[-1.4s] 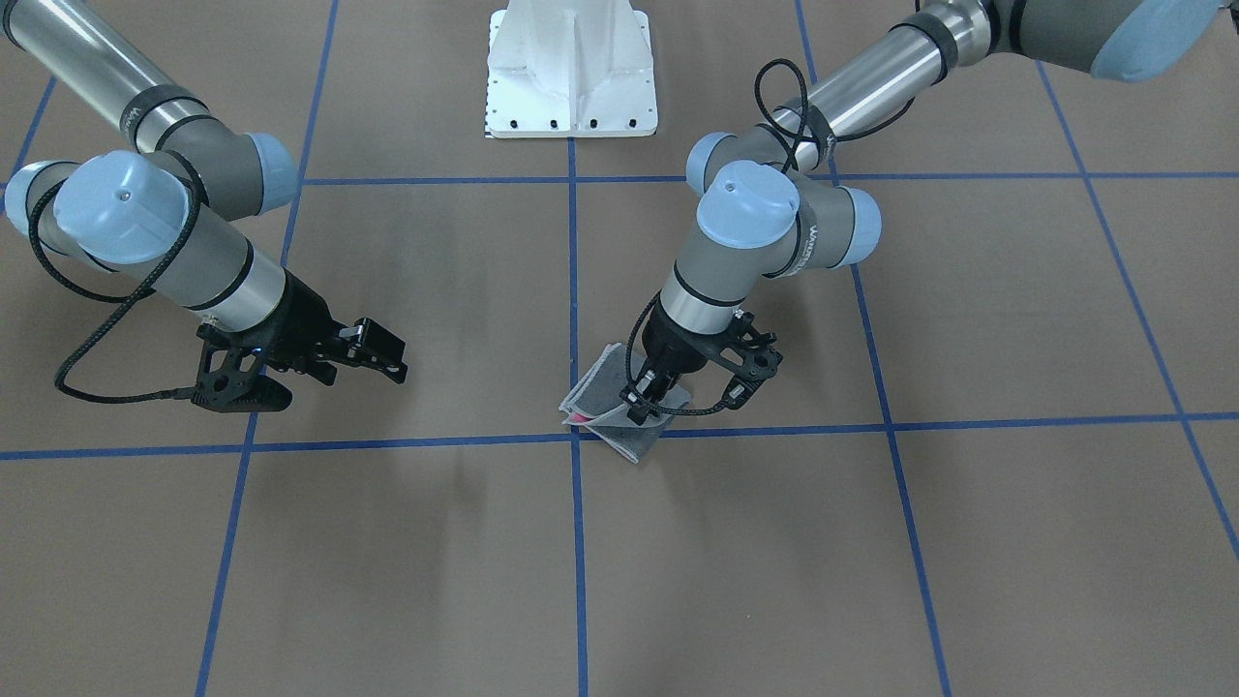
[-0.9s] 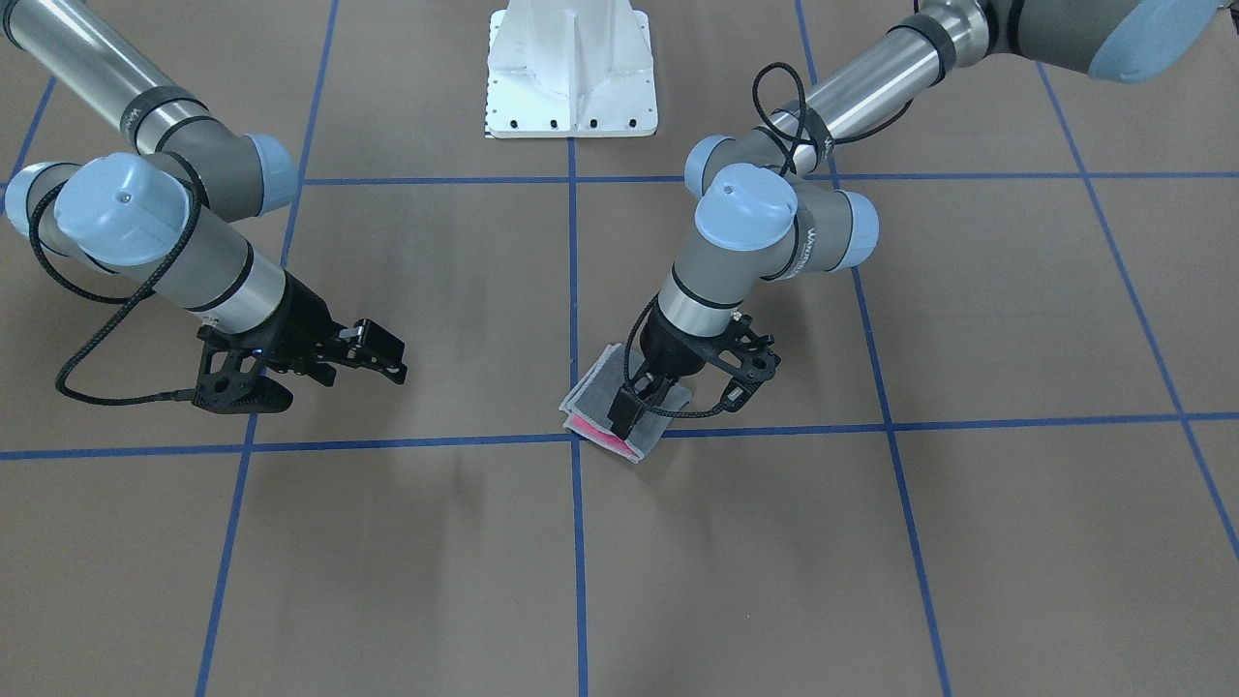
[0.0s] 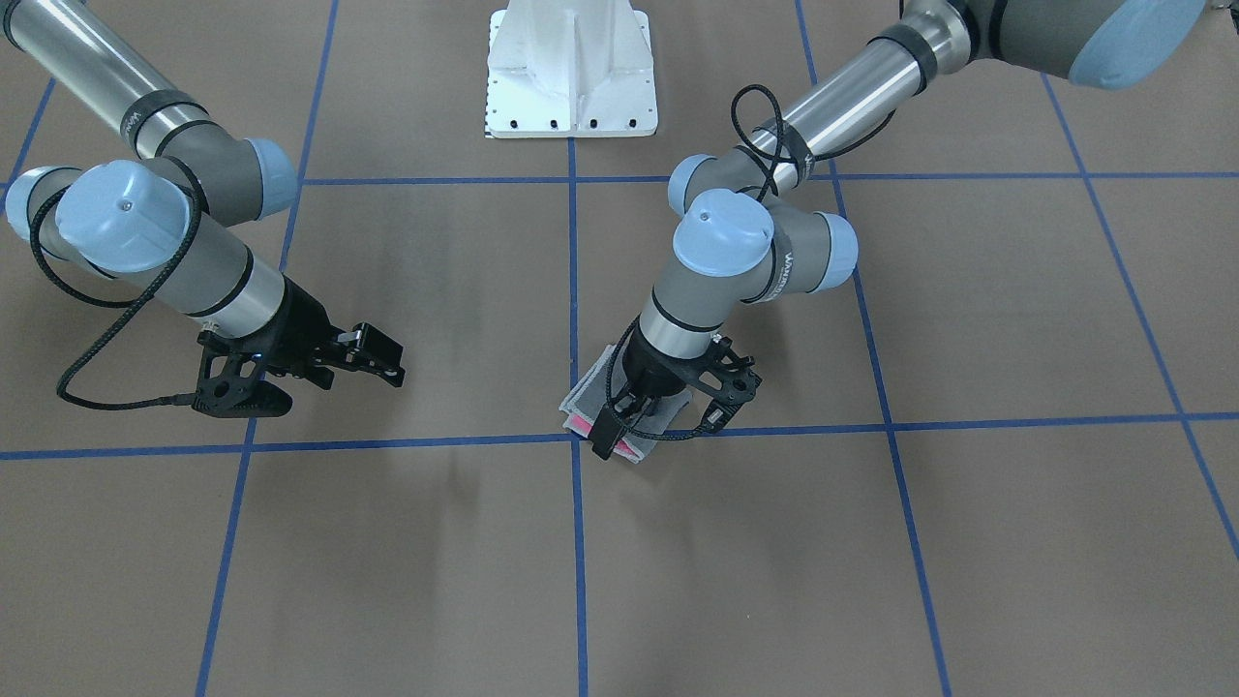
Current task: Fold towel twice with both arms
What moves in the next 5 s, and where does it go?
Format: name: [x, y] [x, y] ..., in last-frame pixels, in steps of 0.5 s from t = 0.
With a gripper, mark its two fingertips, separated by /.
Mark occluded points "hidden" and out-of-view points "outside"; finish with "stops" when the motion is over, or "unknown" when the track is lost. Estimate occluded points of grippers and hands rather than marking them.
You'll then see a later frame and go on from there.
robot's left gripper: [641, 415]/[601, 454] [646, 432]/[606, 471] [646, 451]/[605, 491] [686, 479]/[641, 523] [827, 496]/[765, 534] [1023, 468]/[943, 480] [1169, 435]/[1079, 432] outside/[1182, 360] outside/[1194, 325] outside outside
robot's right gripper: [401, 384]/[335, 387] [401, 384]/[335, 387] [397, 387]/[330, 389] [371, 401]/[302, 404] [270, 442]/[191, 449] [102, 470]/[3, 487] outside outside outside outside outside

